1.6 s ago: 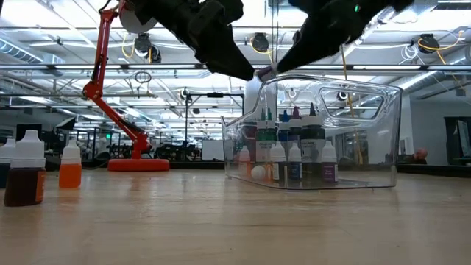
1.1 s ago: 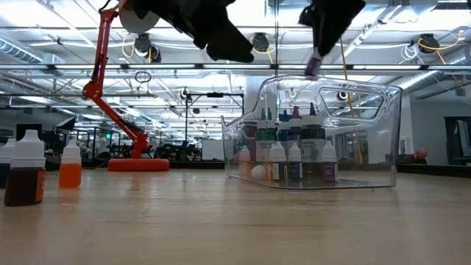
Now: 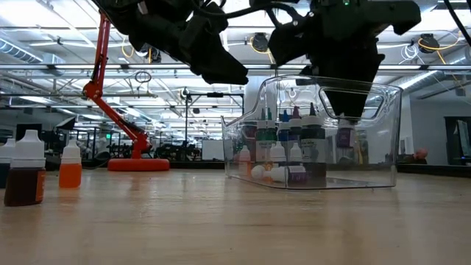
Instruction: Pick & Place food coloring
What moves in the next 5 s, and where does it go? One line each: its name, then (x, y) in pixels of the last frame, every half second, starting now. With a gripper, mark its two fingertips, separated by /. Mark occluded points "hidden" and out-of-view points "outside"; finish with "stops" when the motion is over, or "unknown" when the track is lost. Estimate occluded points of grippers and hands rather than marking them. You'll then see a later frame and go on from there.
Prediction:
small purple food coloring bottle: (346, 131) (346, 148) (347, 164) stops
robot's left gripper: (252, 80)/(251, 72) (252, 79)/(252, 71) (253, 79)/(252, 70) (253, 78)/(252, 70) (253, 74)/(249, 65) (200, 51)/(194, 38) (150, 49)/(144, 31) (118, 102)/(120, 93) (109, 123)/(102, 107) (81, 141)/(81, 134) (69, 168)/(66, 170)
robot's right gripper: (354, 133)/(351, 134) (348, 154)/(345, 154) (353, 169)/(350, 169) (359, 163)/(346, 163) (332, 61)/(327, 71) (350, 40)/(344, 49) (369, 47)/(361, 56) (372, 44)/(364, 52) (376, 42)/(367, 50) stops

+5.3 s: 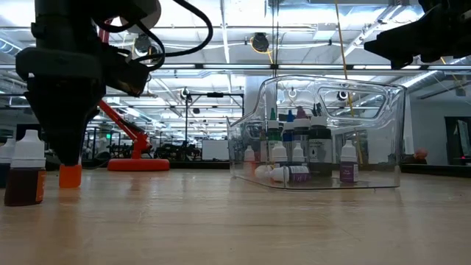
small purple food coloring bottle: (349, 162) (349, 162) (349, 162) (349, 162) (349, 162) (349, 162) (349, 162) (349, 162) (349, 162) (337, 161) (334, 161)
small purple food coloring bottle: (289, 174) (289, 174) (289, 174) (289, 174) (289, 174) (289, 174) (289, 174) (289, 174) (289, 174) (275, 174) (272, 174)
small orange food coloring bottle: (71, 165) (71, 165) (71, 165) (73, 163) (136, 107) (200, 50) (263, 10) (276, 83) (254, 129) (254, 151) (254, 157)
clear plastic bin: (317, 133) (317, 133) (317, 133) (317, 133) (317, 133) (317, 133) (317, 133) (317, 133) (317, 133) (308, 133) (306, 132)
robot's left gripper: (75, 167)/(70, 169) (77, 165)/(71, 165) (78, 164)/(70, 165) (76, 165)/(72, 165) (82, 163)/(80, 163) (200, 36)/(199, 32) (264, 9)/(264, 6) (278, 80)/(277, 78) (256, 123)/(255, 123) (248, 155)/(247, 155) (253, 156)/(252, 156)

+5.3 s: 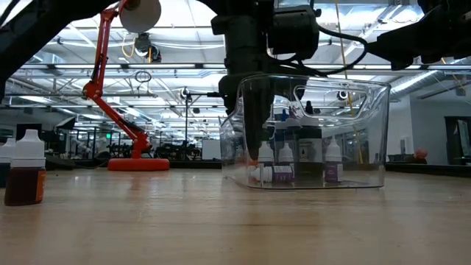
small purple food coloring bottle: (333, 161) (322, 161) stops
small purple food coloring bottle: (272, 174) (258, 174) (254, 174) stops
small orange food coloring bottle: (254, 158) (244, 159) (239, 160) stops
small dark blue food coloring bottle: (7, 165) (7, 165) (7, 165) (7, 165) (7, 165) (7, 165) (7, 165) (7, 165) (7, 165) (7, 165) (37, 132)
clear plastic bin: (305, 132) (298, 132) stops
robot's left gripper: (251, 162)/(251, 163) (245, 161)/(243, 161) (245, 145)/(244, 144) (178, 64)/(176, 53) (56, 90)/(63, 86) (20, 127)/(36, 130) outside/(9, 156) (5, 162)/(19, 166) (3, 162)/(15, 166) (5, 163)/(12, 166) (17, 159)/(19, 160)

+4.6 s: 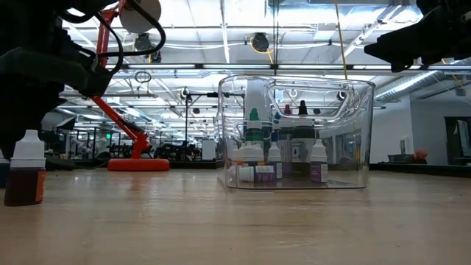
small dark blue food coloring bottle: (7, 165) (45, 124) (195, 35) (217, 78) (235, 113) (239, 121) (242, 129) (241, 126) (240, 123) (239, 138) (240, 146)
robot's left gripper: (6, 163)/(10, 165) (39, 146)/(40, 147) (198, 36)/(199, 33) (236, 101)/(237, 100) (237, 110)/(238, 109) (245, 128)/(245, 127) (246, 128)/(246, 127) (244, 123)/(245, 122) (243, 123)/(243, 122) (242, 136)/(242, 135) (243, 148)/(243, 147)

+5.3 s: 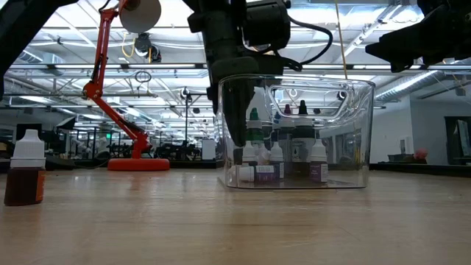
small purple food coloring bottle: (319, 161) (314, 161) (309, 161) (305, 161) stops
small purple food coloring bottle: (252, 174) (248, 174) (244, 174) (240, 174) stops
small dark blue food coloring bottle: (240, 151) (234, 153) (227, 155) (221, 157) stops
clear plastic bin: (295, 132) (290, 132) (285, 131) (280, 131) stops
robot's left gripper: (243, 148)/(243, 147) (235, 158)/(236, 158) (234, 158)/(237, 157) (211, 109)/(212, 102) (155, 37)/(144, 6) (61, 121)/(39, 117) (50, 149)/(19, 145) (13, 172)/outside (17, 180)/outside (37, 158)/(2, 156) (46, 158)/(18, 155)
robot's right gripper: (378, 49)/(369, 56) (378, 49)/(369, 56) (378, 49)/(369, 56) (378, 49)/(369, 56) (379, 53)/(369, 61) (381, 34)/(370, 44) (381, 32)/(370, 40) stops

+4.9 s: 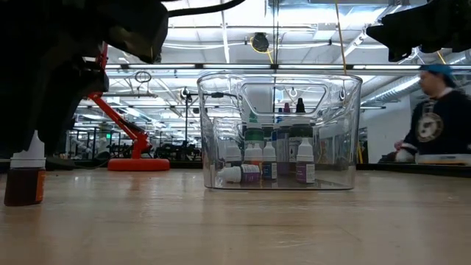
small purple food coloring bottle: (305, 161) (305, 161) (305, 161) (305, 161) (305, 161) (305, 161) (305, 161) (305, 161) (305, 161) (300, 162) (271, 163)
small purple food coloring bottle: (240, 174) (240, 174) (240, 174) (240, 174) (240, 174) (240, 174) (240, 174) (240, 174) (240, 174) (237, 174) (222, 173)
small dark blue food coloring bottle: (221, 157) (221, 157) (221, 157) (221, 157) (221, 157) (221, 157) (221, 157) (221, 157) (221, 157) (217, 157) (198, 156)
small dark red food coloring bottle: (27, 169) (27, 169) (27, 169) (27, 169) (28, 169) (30, 169) (68, 136) (160, 67) (231, 66) (229, 124) (216, 146)
clear plastic bin: (280, 131) (280, 131) (280, 131) (280, 131) (280, 131) (280, 131) (280, 131) (280, 131) (280, 131) (276, 131) (255, 131)
robot's left gripper: (44, 158)/(12, 155) (38, 157)/(32, 156) (46, 158)/(21, 156) (42, 158)/(21, 157) (32, 173)/(10, 174) (36, 175)/(12, 176) (37, 175)/(28, 175) (167, 49)/(166, 45) (223, 76)/(223, 73) (222, 134)/(221, 132) (204, 147)/(204, 146)

